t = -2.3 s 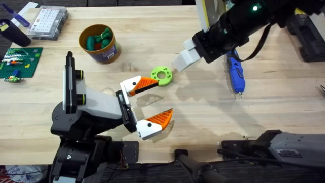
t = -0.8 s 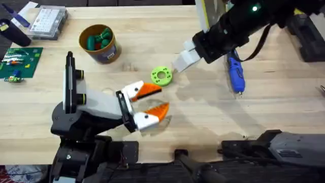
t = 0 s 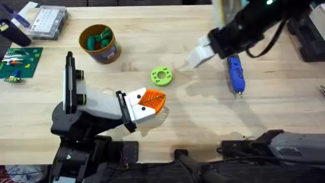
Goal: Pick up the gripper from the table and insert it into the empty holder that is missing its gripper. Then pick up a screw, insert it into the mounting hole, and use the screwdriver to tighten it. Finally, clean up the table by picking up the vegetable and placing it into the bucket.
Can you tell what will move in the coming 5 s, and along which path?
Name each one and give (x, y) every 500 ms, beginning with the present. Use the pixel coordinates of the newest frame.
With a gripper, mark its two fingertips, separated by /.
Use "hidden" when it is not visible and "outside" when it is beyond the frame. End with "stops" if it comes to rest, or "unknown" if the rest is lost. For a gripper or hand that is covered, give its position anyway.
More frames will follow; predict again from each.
blue electric screwdriver: (236, 72) (236, 72) (236, 72) (236, 72) (236, 72) (237, 71) (243, 63) (250, 45) (218, 18) (174, 13) (134, 32)
right gripper: (189, 66)/(221, 58) (217, 72)/(245, 68) (229, 57)/(256, 55) (222, 65)/(245, 63) (218, 68)/(242, 64) (226, 65)/(241, 63) (234, 55)/(246, 54) (241, 28)/(253, 24) outside (148, 0)/(158, 0) (113, 14)/(126, 0)

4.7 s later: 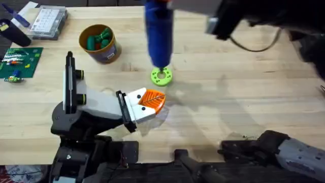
blue electric screwdriver: (159, 18) (118, 42) (117, 44) (116, 46) (115, 48) (116, 47) (116, 46) (116, 45) (118, 46) (120, 48) (121, 42)
right gripper: (148, 0)/(158, 0) (90, 23)/(104, 0) (94, 31)/(106, 8) (97, 40)/(108, 15) (100, 47)/(109, 21) (101, 45)/(111, 21) (102, 44)/(111, 20) (101, 43)/(111, 19) (104, 43)/(113, 20) stops

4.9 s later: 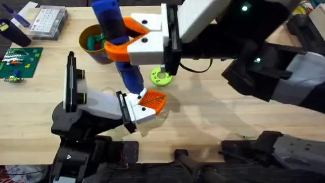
blue electric screwdriver: (119, 48) (129, 20) (154, 12) (176, 22) (189, 35) hidden hidden (191, 32) stops
left gripper: (166, 95)/(166, 96) (166, 95)/(166, 96) (166, 95)/(166, 96) (166, 95)/(166, 96) (166, 95)/(166, 96) (166, 95)/(166, 96) (166, 95)/(166, 96) (158, 81)/(172, 106) (139, 74)/(160, 88) (109, 63)/(138, 68) (79, 75)/(108, 66)
right gripper: (105, 45)/(114, 21) outside (152, 0)/(164, 0) (161, 14)/(170, 10) (175, 38)/(180, 27) (182, 38)/(182, 24) (182, 44)/(181, 15) (184, 44)/(185, 13) (200, 33)/(223, 18) (228, 38)/(261, 31) (239, 40)/(275, 37)

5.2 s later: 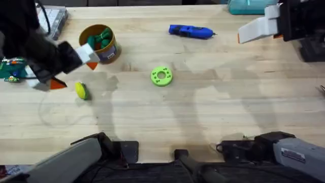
yellow and green toy corn: (82, 91) (82, 91) (82, 89) (77, 62) (79, 31) (96, 40) (99, 42) stops
left gripper: (67, 86)/(94, 70) (75, 99)/(96, 82) (80, 96)/(94, 84) (75, 66)/(85, 60) (74, 35)/(87, 28) (89, 46)/(104, 36) (72, 36)/(101, 27) (58, 36)/(95, 28) (45, 39)/(90, 33) (33, 43)/(84, 38) (39, 43)/(91, 37)

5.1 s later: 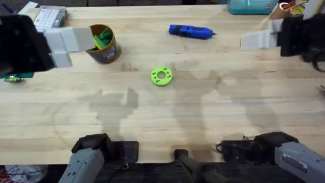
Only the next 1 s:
left gripper: (41, 43)/(93, 37) (52, 41)/(97, 38) (65, 46)/(104, 44)
right gripper: (240, 43)/(276, 40) (243, 47)/(277, 45) (243, 52)/(274, 49)

